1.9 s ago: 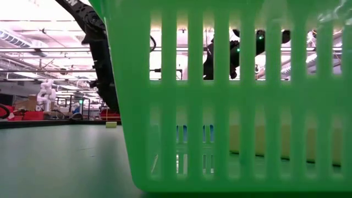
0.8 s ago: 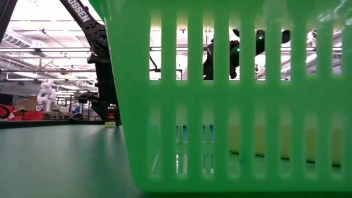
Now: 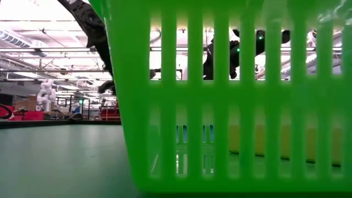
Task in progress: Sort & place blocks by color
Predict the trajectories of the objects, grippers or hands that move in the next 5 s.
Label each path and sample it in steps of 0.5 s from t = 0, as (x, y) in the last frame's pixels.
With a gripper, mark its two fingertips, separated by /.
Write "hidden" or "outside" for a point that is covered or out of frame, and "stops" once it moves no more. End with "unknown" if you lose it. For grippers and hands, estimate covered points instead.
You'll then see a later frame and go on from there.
yellow block: hidden (179, 58) (184, 27) hidden hidden hidden hidden hidden hidden hidden hidden
left gripper: (134, 103)/(143, 105) (176, 61)/(186, 54) (180, 32)/(188, 26) outside outside outside outside outside outside outside outside
right gripper: (202, 83)/(201, 70) (202, 83)/(201, 70) (199, 68)/(196, 51) (202, 32)/(198, 16) outside outside outside outside outside outside outside

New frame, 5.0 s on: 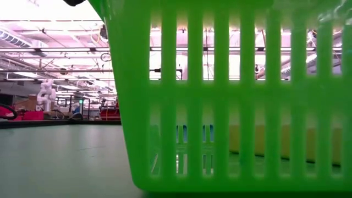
yellow block: hidden hidden hidden hidden hidden hidden (325, 146) (276, 152) stops
right gripper: outside outside outside outside (286, 58)/(260, 42) (298, 83)/(278, 71) (309, 93)/(289, 84) (304, 63)/(287, 61) (328, 76)/(311, 67) (329, 80)/(311, 75) (328, 82)/(311, 77)

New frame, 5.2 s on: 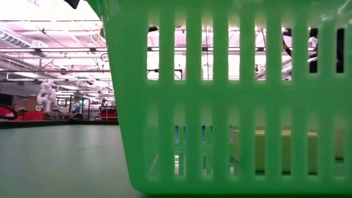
left gripper: outside outside (179, 37)/(183, 25) (179, 38)/(183, 25) (178, 39)/(183, 26) (178, 40)/(183, 28) (178, 42)/(183, 29) stops
right gripper: (328, 83)/(311, 78) (290, 76)/(275, 75) (270, 79)/(255, 79) (278, 89)/(262, 87) (285, 91)/(269, 88) (283, 87)/(267, 83) (282, 77)/(265, 72) (296, 68)/(282, 62) (343, 69)/(330, 57) (337, 77)/(318, 64) (329, 49)/(312, 39)

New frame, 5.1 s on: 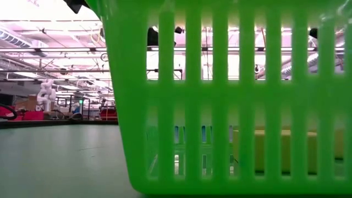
yellow block: (276, 152) (276, 152) (276, 152) (276, 152) (276, 152) (276, 152) (276, 152) (276, 152) (273, 152) (265, 153) (256, 154)
long yellow block: (293, 142) (293, 142) (293, 142) (293, 142) (293, 142) (293, 142) (293, 142) (293, 142) (295, 142) (299, 144) (304, 145)
left gripper: (177, 43)/(183, 30) (175, 41)/(182, 28) (175, 40)/(181, 27) (174, 39)/(180, 26) (174, 39)/(180, 26) (174, 39)/(180, 26) (174, 39)/(180, 26) (173, 38)/(179, 26) (164, 36)/(171, 24) (148, 34)/(156, 23) (132, 31)/(141, 22)
right gripper: (328, 43)/(311, 34) outside outside outside outside outside outside outside (261, 45)/(254, 30) outside outside

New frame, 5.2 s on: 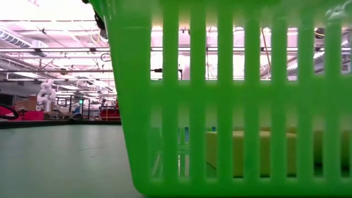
left gripper: (125, 30)/(135, 22) outside outside (63, 20)/(73, 34) (64, 23)/(74, 37) (65, 26)/(76, 40) stops
right gripper: outside (289, 52)/(265, 30) (289, 58)/(270, 36) (288, 68)/(278, 46) (288, 73)/(279, 53) (288, 76)/(279, 58) (285, 76)/(277, 61) (256, 69)/(276, 58) (253, 69)/(275, 59) stops

